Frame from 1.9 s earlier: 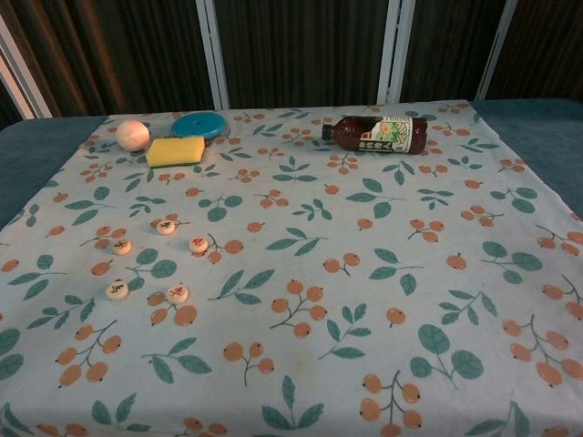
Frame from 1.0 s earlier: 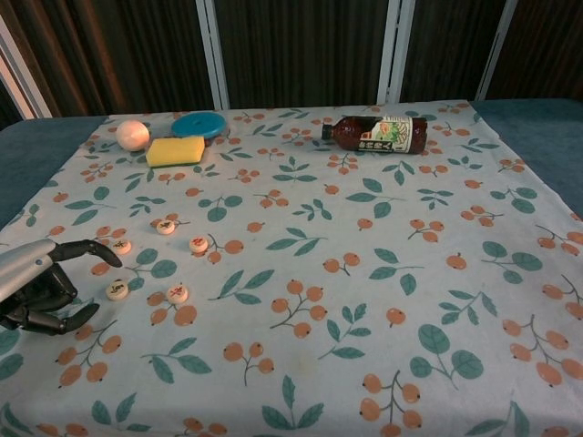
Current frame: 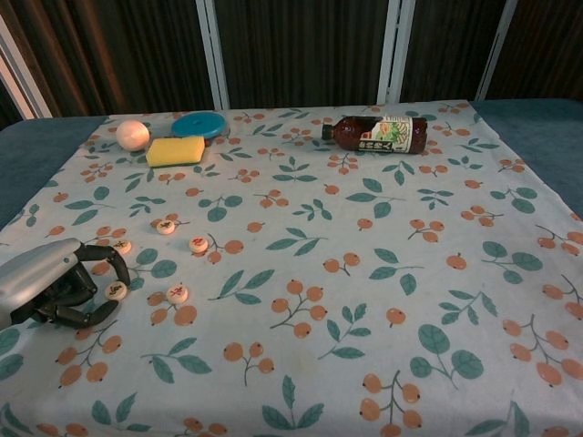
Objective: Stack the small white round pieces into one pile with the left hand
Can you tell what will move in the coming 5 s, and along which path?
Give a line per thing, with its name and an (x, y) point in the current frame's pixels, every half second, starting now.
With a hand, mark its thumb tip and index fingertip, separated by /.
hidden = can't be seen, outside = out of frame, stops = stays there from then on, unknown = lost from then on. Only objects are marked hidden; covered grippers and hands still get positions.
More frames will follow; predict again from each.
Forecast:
white round piece with black character: (116, 291) (151, 283) (164, 285) (171, 288) stops
white round piece with black character: (121, 247) hidden hidden hidden hidden (121, 247) (121, 247) (121, 247) (121, 245) (120, 239) (150, 247)
left robot hand: (117, 302)/(128, 283) (151, 295)/(163, 274) (164, 297)/(176, 276) (170, 300)/(181, 279) (172, 299)/(185, 277) (151, 255)/(164, 228) (131, 244)/(142, 222) (129, 249)/(138, 232) (124, 254)/(132, 238) (123, 247)/(131, 233) (151, 256)/(160, 240)

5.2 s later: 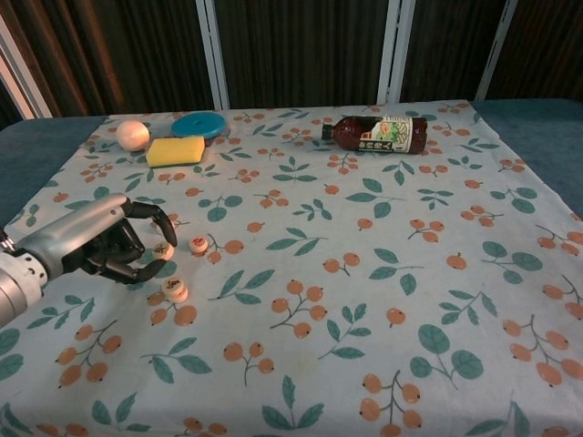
white round piece with black character: (163, 251) (169, 272) (167, 276) (171, 281) stops
left robot hand: (164, 261)/(174, 244) (170, 283)/(181, 265) (168, 287)/(179, 269) (170, 292)/(182, 274) (170, 289)/(184, 269) (169, 275)/(187, 245) (160, 231)/(171, 208) (171, 239)/(179, 219) (168, 237)/(174, 221) (171, 235)/(175, 223) (173, 232)/(179, 219)

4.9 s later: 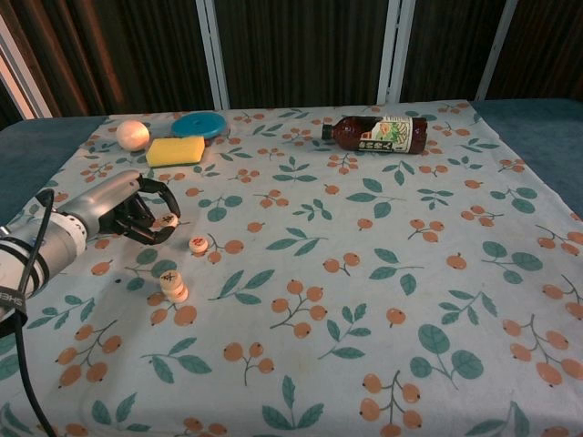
white round piece with black character: (169, 221) (169, 246) (168, 262) (166, 267) (167, 270) (169, 271) stops
left robot hand: (173, 229)/(179, 216) (171, 256)/(183, 240) (171, 272)/(182, 256) (170, 278)/(180, 261) (170, 281)/(180, 265) (171, 282)/(183, 266) (171, 278)/(188, 253) (148, 239)/(165, 210) (177, 241)/(189, 220) (200, 250)/(210, 230) (200, 251)/(208, 234)

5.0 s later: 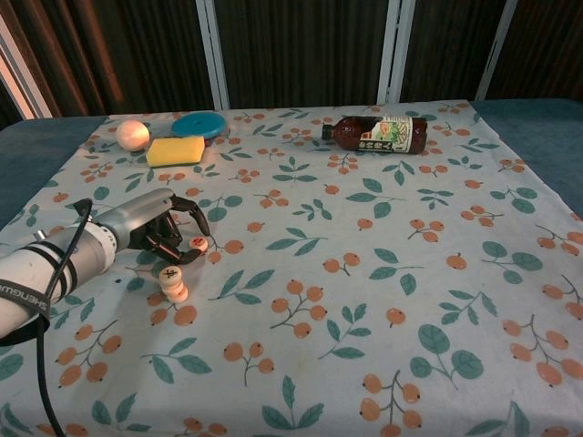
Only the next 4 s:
white round piece with red character: (198, 244) (198, 245) (198, 236) (194, 222) (180, 254) (173, 262) (171, 267) stops
left robot hand: (200, 251)/(208, 234) (199, 253)/(203, 238) (198, 244)/(204, 228) (193, 232)/(202, 214) (178, 265)/(189, 246) (171, 273)/(182, 254) (168, 276)/(180, 257) (166, 268)/(185, 239) outside

